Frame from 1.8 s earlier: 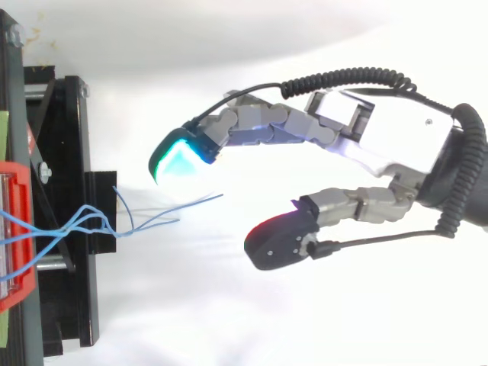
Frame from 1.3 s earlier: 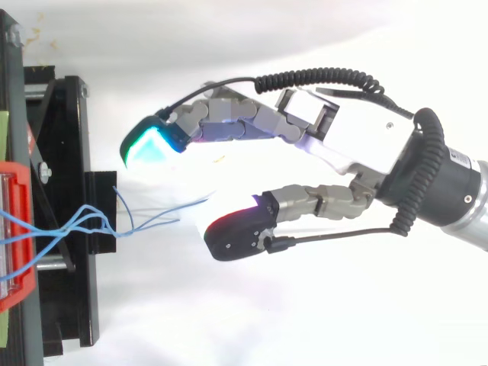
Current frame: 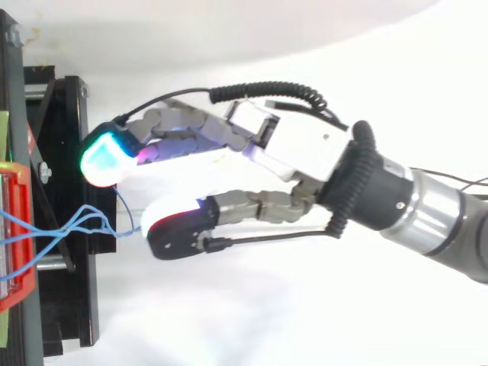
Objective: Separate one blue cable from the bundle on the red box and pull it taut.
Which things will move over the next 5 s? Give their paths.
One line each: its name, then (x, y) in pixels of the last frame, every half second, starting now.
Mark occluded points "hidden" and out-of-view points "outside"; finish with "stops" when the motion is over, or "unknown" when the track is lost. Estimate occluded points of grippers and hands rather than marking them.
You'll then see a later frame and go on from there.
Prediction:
blue cable: (107, 229) (107, 235) (103, 274) (103, 274) (101, 277) (91, 299) (92, 304) (104, 293) (115, 286) (117, 281) (117, 271)
blue cable: (80, 217) (80, 231) (82, 268) (83, 276) (83, 284) (77, 301) (81, 306) (94, 299) (101, 291) (103, 287) (103, 280)
blue cable: (88, 230) (88, 242) (91, 274) (89, 281) (87, 289) (80, 310) (82, 316) (93, 308) (102, 304) (104, 299) (105, 291)
robot's hand: (152, 207) (125, 244) (131, 289) (117, 307) (107, 299) (90, 328) (111, 330) (131, 317) (141, 316) (149, 312) (145, 312)

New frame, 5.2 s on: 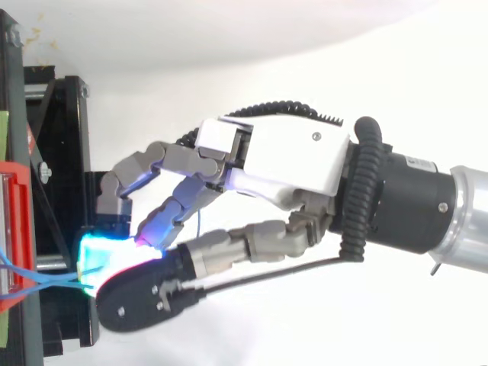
blue cable: (116, 266) (116, 253) (116, 252) (117, 252) (118, 254) (120, 259) (122, 264) (124, 265) (126, 264) (129, 263) (130, 268)
blue cable: (103, 276) (103, 263) (105, 264) (106, 265) (107, 267) (107, 273) (108, 279) (110, 280) (98, 267) (67, 235) (67, 234)
blue cable: (105, 287) (111, 272) (108, 271) (107, 272) (108, 274) (110, 278) (112, 281) (114, 282) (114, 282) (114, 281) (117, 288)
robot's hand: (145, 300) (145, 281) (148, 277) (152, 283) (153, 281) (157, 285) (165, 289) (179, 290) (182, 288) (182, 286) (186, 287)

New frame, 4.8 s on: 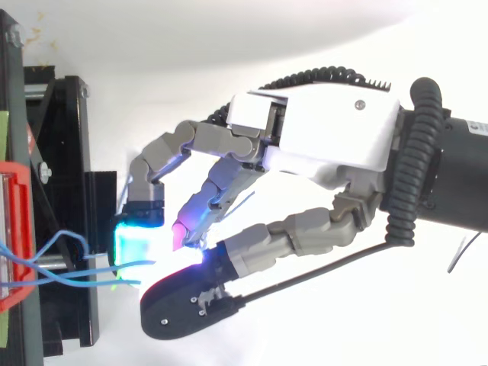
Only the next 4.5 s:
blue cable: (130, 264) (130, 274) (128, 268) (128, 268) (128, 271) (127, 269) (122, 272) (120, 276) stops
blue cable: (116, 283) (117, 295) (113, 291) (113, 290) (112, 286) (104, 273) (99, 270) stops
robot's hand: (186, 286) (188, 293) (191, 286) (194, 285) (208, 296) (212, 278) (213, 283) (208, 287) stops

